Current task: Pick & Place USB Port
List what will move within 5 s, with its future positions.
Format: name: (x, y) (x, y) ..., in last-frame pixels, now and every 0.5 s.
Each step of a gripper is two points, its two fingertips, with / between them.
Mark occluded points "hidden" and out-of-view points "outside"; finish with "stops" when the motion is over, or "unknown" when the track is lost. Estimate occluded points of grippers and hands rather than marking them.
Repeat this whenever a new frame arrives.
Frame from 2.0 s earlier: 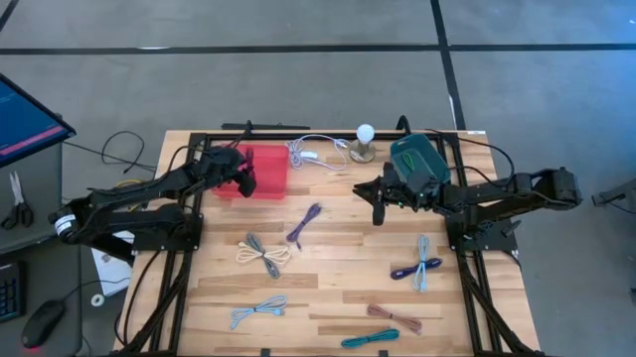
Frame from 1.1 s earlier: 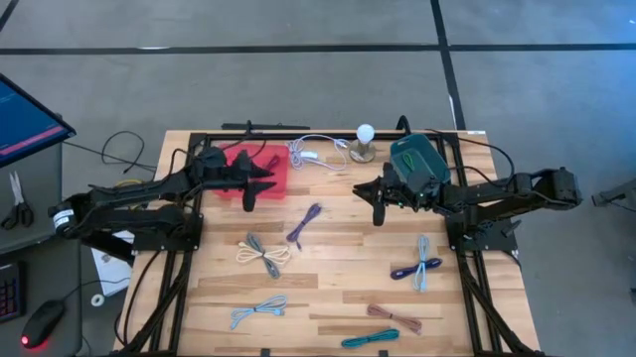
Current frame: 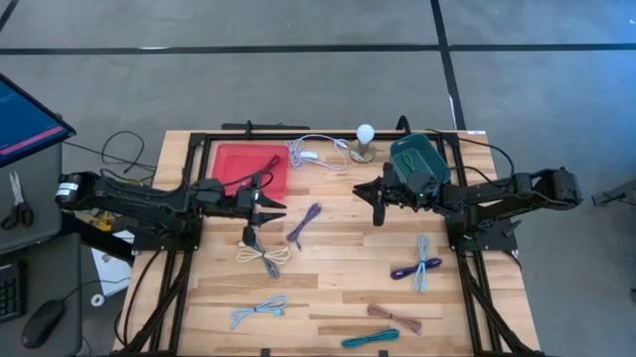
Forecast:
robot's left gripper: (287, 209)/(286, 215) (287, 208)/(286, 214) (299, 194)/(301, 199) (300, 197)/(303, 203) (300, 205)/(305, 214) (302, 211)/(308, 218) (303, 210)/(308, 218) (302, 210)/(308, 218) (302, 218)/(308, 223) (307, 220)/(310, 223) (315, 218)/(315, 218)

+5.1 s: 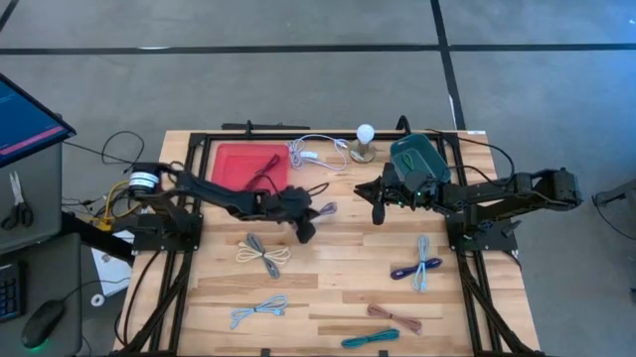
light purple coiled cable: (314, 216) (309, 192) (303, 169) (305, 172) (307, 176) (309, 178) (308, 178) (322, 174) (366, 169) (409, 164) (420, 166)
robot's left gripper: (317, 214)/(318, 214) (312, 184)/(312, 184) (305, 171)/(305, 171) (309, 174)/(309, 174) (310, 178)/(310, 178) (310, 178)/(310, 179) (310, 177)/(310, 179) (304, 173)/(304, 179) (295, 177)/(295, 183) stops
robot's right gripper: (352, 191)/(353, 188) (352, 191)/(353, 188) (353, 193)/(354, 190) (343, 186)/(346, 177) (315, 187)/(319, 174) (314, 180)/(317, 170) (315, 175)/(316, 174) (329, 169)/(329, 169) (381, 150)/(381, 150) (415, 148)/(415, 148) (426, 156)/(426, 156)

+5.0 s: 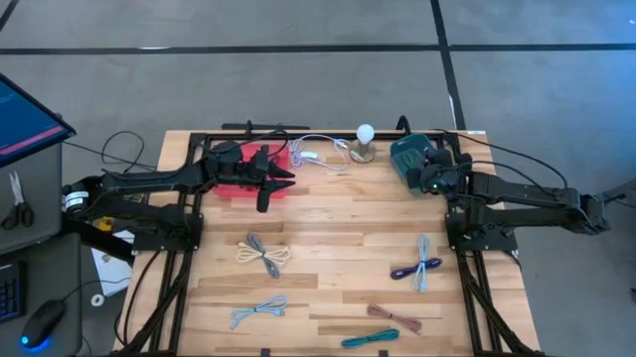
robot's left gripper: (295, 178)/(295, 183) (295, 178)/(295, 183) (295, 178)/(295, 183) (295, 178)/(295, 184) (295, 178)/(295, 184) (295, 177)/(295, 183) (285, 179)/(285, 182) (286, 184)/(285, 187) stops
robot's right gripper: (426, 156)/(426, 156) (425, 163)/(427, 162) (417, 159)/(430, 154) (409, 145)/(422, 138) (389, 182)/(391, 174) (388, 186)/(390, 179) (386, 186)/(388, 180) (407, 220)/(410, 217) (418, 247)/(423, 245) (421, 252)/(427, 249) (414, 253)/(420, 249)

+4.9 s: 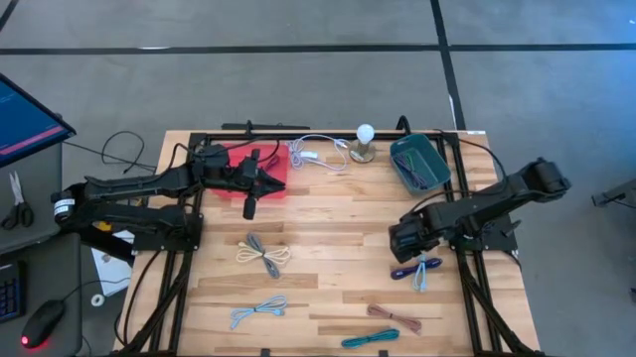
light blue coiled cable: (421, 264) (421, 265) (426, 262) (423, 242) (422, 203) (424, 179) (426, 167) (425, 164) (422, 167) stops
robot's right gripper: (412, 253)/(418, 250) (418, 252)/(424, 249) (419, 250)/(419, 250) (410, 229)/(411, 229) (410, 184)/(410, 184) (416, 148)/(416, 148) (421, 133)/(421, 133) (420, 141)/(420, 141) (415, 151)/(415, 151) (412, 154)/(413, 154) (407, 148)/(410, 147)

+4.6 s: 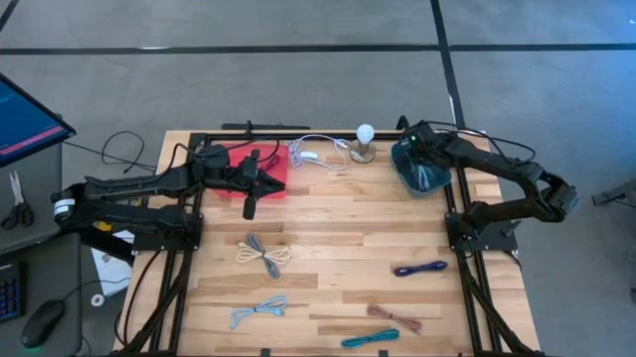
robot's right gripper: (411, 152)/(412, 152) (405, 148)/(408, 146) (393, 164)/(395, 162) (400, 210)/(402, 208) (405, 237)/(406, 234) (406, 245)/(407, 242) (419, 264)/(421, 261) (419, 274)/(423, 264) (423, 274)/(425, 265) (424, 271)/(424, 269) (418, 264)/(418, 264)

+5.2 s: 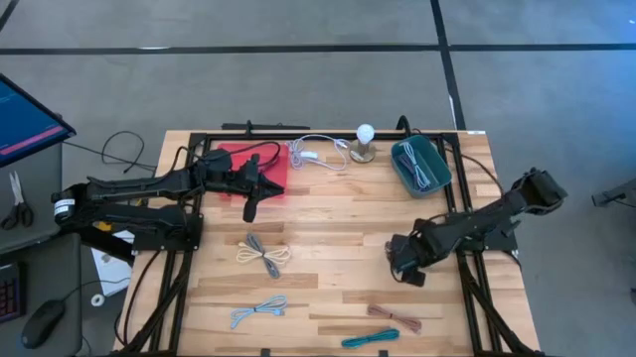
dark purple coiled cable: hidden (384, 231) (370, 221) (358, 207) (353, 198) (349, 197) (337, 200) (328, 200) (320, 196) (311, 193) (310, 193)
robot's left gripper: (284, 190)/(284, 192) (284, 189)/(284, 192) (284, 189)/(284, 191) (284, 189)/(284, 191) (284, 189)/(284, 191) (297, 183)/(296, 190) (302, 189)/(301, 199) stops
robot's right gripper: (411, 256)/(411, 256) (388, 240)/(388, 239) (362, 226)/(362, 225) (349, 207)/(349, 207) (342, 198)/(342, 197) (339, 195)/(340, 195) (324, 203)/(324, 203) (315, 200)/(315, 199) (306, 199)/(306, 199) (297, 194)/(297, 194) (296, 196)/(296, 196)

